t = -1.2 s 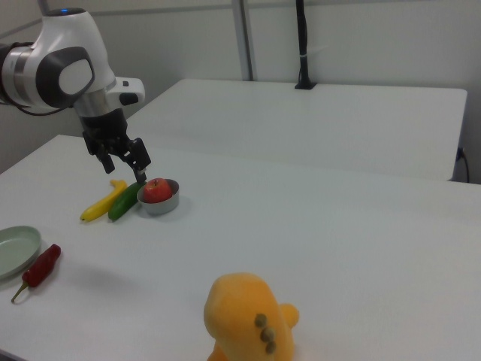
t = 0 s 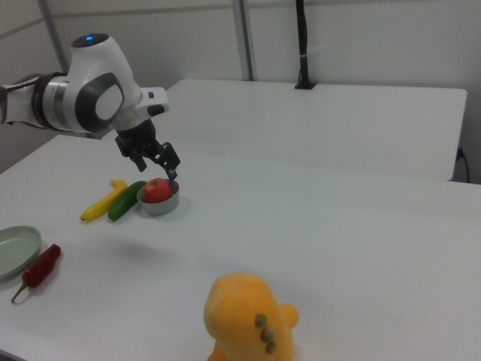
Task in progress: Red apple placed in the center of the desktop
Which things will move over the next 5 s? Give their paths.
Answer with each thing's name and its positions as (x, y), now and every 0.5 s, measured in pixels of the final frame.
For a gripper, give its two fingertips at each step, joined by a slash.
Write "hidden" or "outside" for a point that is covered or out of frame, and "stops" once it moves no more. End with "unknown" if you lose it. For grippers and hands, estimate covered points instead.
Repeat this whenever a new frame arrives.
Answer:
red apple: (157, 193) (157, 193) (157, 193) (157, 193) (157, 193) (158, 191) (161, 189) (160, 194) (157, 207) (153, 219) (159, 226)
gripper: (172, 178)/(144, 170) (173, 180)/(147, 171) (162, 183)/(137, 174) (168, 185)/(144, 177) (168, 189)/(144, 181) (169, 192)/(148, 186) (169, 192)/(151, 187) (169, 172)/(151, 166) (153, 161)/(135, 157) (159, 199)/(140, 195) (167, 235)/(146, 231)

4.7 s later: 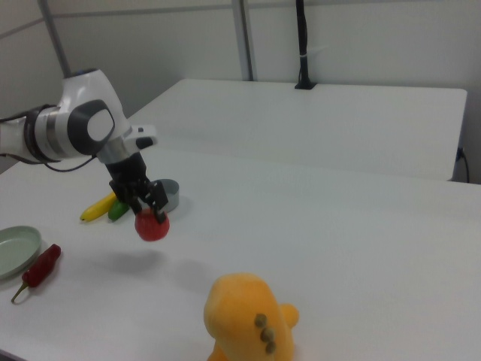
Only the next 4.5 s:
red apple: (152, 224) (164, 228) (177, 231) (181, 235) stops
gripper: (161, 220)/(142, 216) (176, 234)/(156, 230) (189, 230)/(169, 226) (191, 228)/(170, 223) (192, 226)/(165, 221) (196, 219)/(169, 213) (209, 195)/(183, 188) (171, 186)/(145, 175) (148, 191)/(122, 181) (155, 193)/(129, 182)

